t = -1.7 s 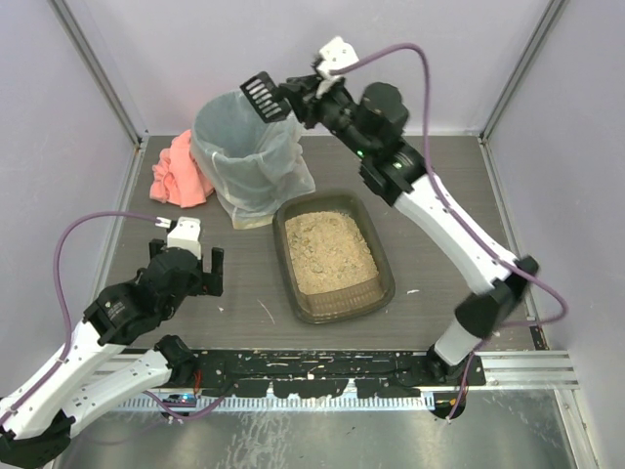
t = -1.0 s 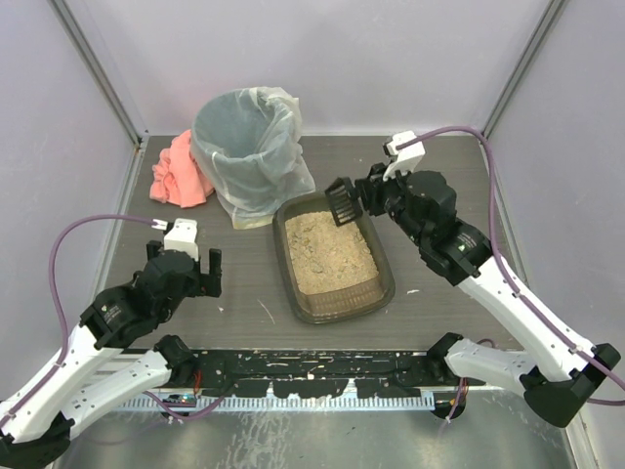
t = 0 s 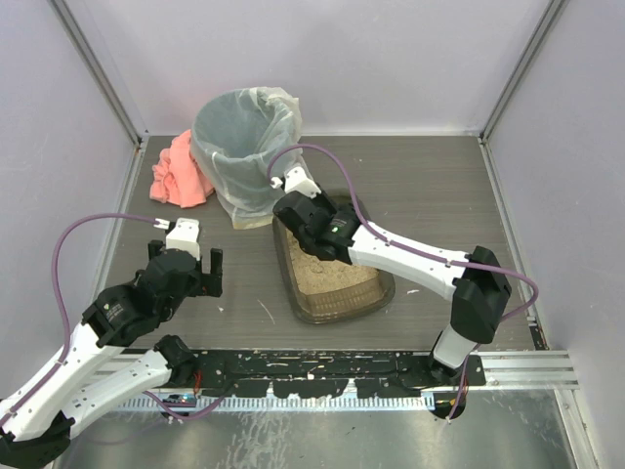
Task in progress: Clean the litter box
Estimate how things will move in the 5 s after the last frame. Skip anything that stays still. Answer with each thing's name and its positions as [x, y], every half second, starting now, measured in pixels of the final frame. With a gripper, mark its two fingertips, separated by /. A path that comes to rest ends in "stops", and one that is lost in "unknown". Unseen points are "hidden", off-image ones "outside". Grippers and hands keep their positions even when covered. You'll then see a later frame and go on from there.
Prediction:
black slotted litter scoop: [325, 236] [332, 232] [333, 232] [328, 235] [347, 232] [354, 231] [353, 230] [349, 229] [351, 230] [349, 235] [348, 238]
robot's left gripper: [181, 265]/[221, 270] [181, 265]/[221, 270] [181, 265]/[221, 270] [181, 265]/[221, 270] [181, 265]/[221, 270] [181, 265]/[221, 270] [181, 265]/[221, 270] [182, 265]/[221, 270] [183, 265]/[222, 271] [191, 257]/[230, 263] [191, 250]/[230, 256]
robot's right gripper: [330, 205]/[336, 201] [328, 213]/[333, 209] [330, 227]/[334, 223] [330, 218]/[336, 215] [337, 208]/[343, 206] [339, 206]/[346, 205] [343, 202]/[350, 202] [347, 207]/[352, 207] [360, 214]/[365, 216] [358, 222]/[362, 225] [369, 226]/[372, 228]

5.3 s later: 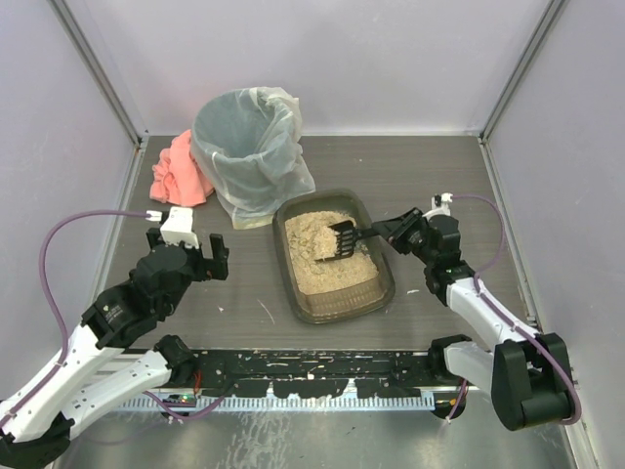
black slotted litter scoop: [347, 238] [347, 235] [348, 234] [350, 234] [346, 231] [344, 232] [343, 233] [342, 235] [345, 237] [350, 233] [348, 223]
robot's left gripper: [188, 244]/[227, 248] [196, 240]/[235, 245] [201, 241]/[240, 246] [199, 246]/[237, 253] [193, 254]/[232, 261] stops
robot's right gripper: [374, 224]/[377, 227] [385, 224]/[386, 228] [386, 224]/[386, 227] [386, 226]/[386, 229] [382, 223]/[382, 227] [390, 214]/[390, 217] [381, 224]/[381, 227] [380, 223]/[381, 226] [385, 226]/[386, 229] [392, 226]/[392, 229] [385, 218]/[386, 221]

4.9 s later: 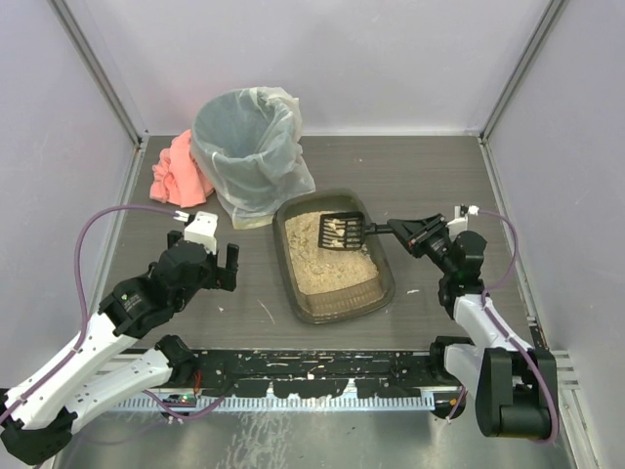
black slotted litter scoop: [353, 231] [335, 194] [310, 125] [288, 105] [261, 108] [261, 102] [318, 107] [345, 172] [355, 220] [350, 214] [346, 214]
robot's left gripper: [198, 255]/[236, 264] [194, 254]/[232, 262] [192, 256]/[231, 263] [194, 257]/[233, 265] [197, 258]/[235, 267] [198, 258]/[235, 267] [200, 259]/[237, 268] [201, 259]/[238, 269] [193, 249]/[231, 252] [247, 242]/[280, 243] [269, 240]/[296, 242]
robot's right gripper: [390, 221]/[391, 224] [376, 186]/[377, 189] [352, 118]/[354, 122] [313, 90]/[317, 92] [272, 95]/[277, 92] [261, 96]/[266, 92] [332, 91]/[340, 89] [372, 182]/[379, 181] [358, 203]/[364, 201] [347, 190]/[354, 189] [340, 188]/[346, 187]

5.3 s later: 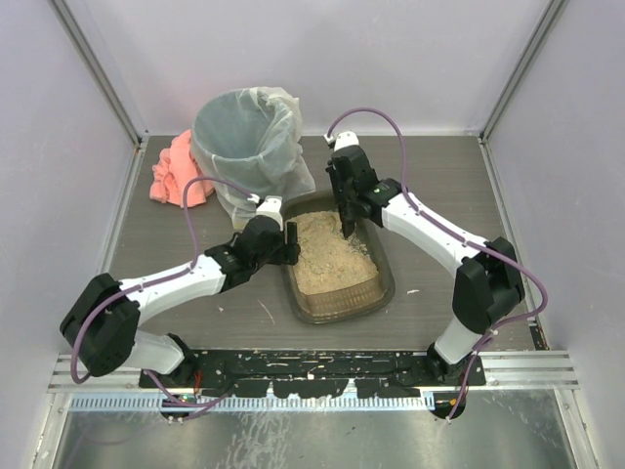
black slotted litter scoop: [345, 214] [336, 213] [341, 212] [338, 221] [345, 227] [347, 227] [351, 231] [350, 235] [351, 234] [353, 233] [348, 236]
robot's left gripper: [276, 245]/[298, 247] [281, 246]/[298, 249] [282, 246]/[296, 249] [283, 246]/[296, 249] [279, 244]/[300, 250] [253, 231]/[284, 238] [214, 239]/[250, 245] [209, 244]/[245, 249] stops
robot's right gripper: [337, 188]/[343, 187] [329, 191]/[335, 189] [347, 191]/[352, 191] [346, 204]/[350, 205] [362, 211]/[366, 213] [379, 213]/[381, 216] [389, 222]/[390, 225] [392, 231]/[392, 234] [391, 228]/[391, 231] [394, 226]/[393, 229] [384, 227]/[384, 230]

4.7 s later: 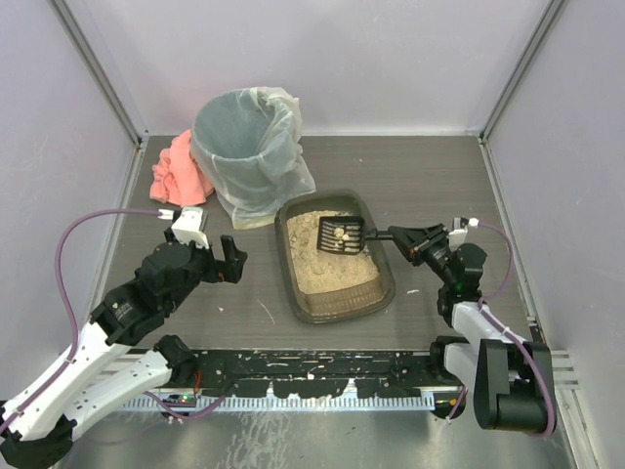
black slotted litter scoop: [351, 234] [345, 237] [346, 211] [347, 185] [348, 159] [313, 114] [287, 99] [277, 95] hidden hidden hidden
robot's left gripper: [209, 247]/[245, 253] [207, 249]/[244, 254] [204, 251]/[240, 256] [201, 254]/[238, 259] [202, 266]/[238, 269] stops
robot's right gripper: [389, 228]/[389, 231] [382, 228]/[382, 231] [380, 225]/[380, 228] [381, 216]/[381, 220] [389, 154]/[389, 157] [350, 101]/[351, 105] [318, 85]/[320, 88] [304, 77]/[309, 78] [271, 85]/[278, 84] [228, 109]/[234, 103] [229, 108]/[235, 103]

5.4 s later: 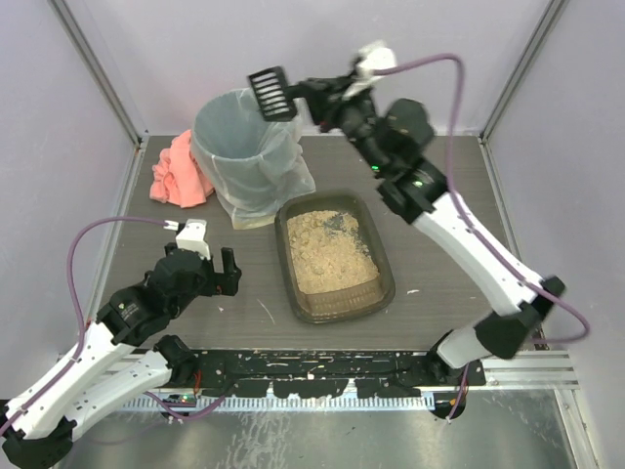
black slotted litter scoop: [282, 94] [352, 174] [350, 217] [351, 250] [351, 252] [347, 250] [342, 252] [337, 256] [339, 258] [341, 250] [349, 239]
robot's left gripper: [203, 267]/[239, 271] [206, 268]/[242, 272] [229, 259]/[264, 264] [258, 269]/[287, 275] [283, 273]/[299, 277] [289, 276]/[301, 279] [290, 276]/[301, 279] [290, 276]/[304, 279] [273, 262]/[301, 270] [232, 259]/[266, 266] [220, 267]/[254, 272]
robot's right gripper: [296, 84]/[303, 81] [371, 164]/[378, 164] [366, 200]/[373, 199] [348, 227]/[355, 225] [348, 231]/[355, 230] [356, 229]/[362, 230] [347, 239]/[352, 241] [347, 243]/[351, 246] [360, 247]/[364, 250] [371, 239]/[374, 242] [384, 232]/[385, 235]

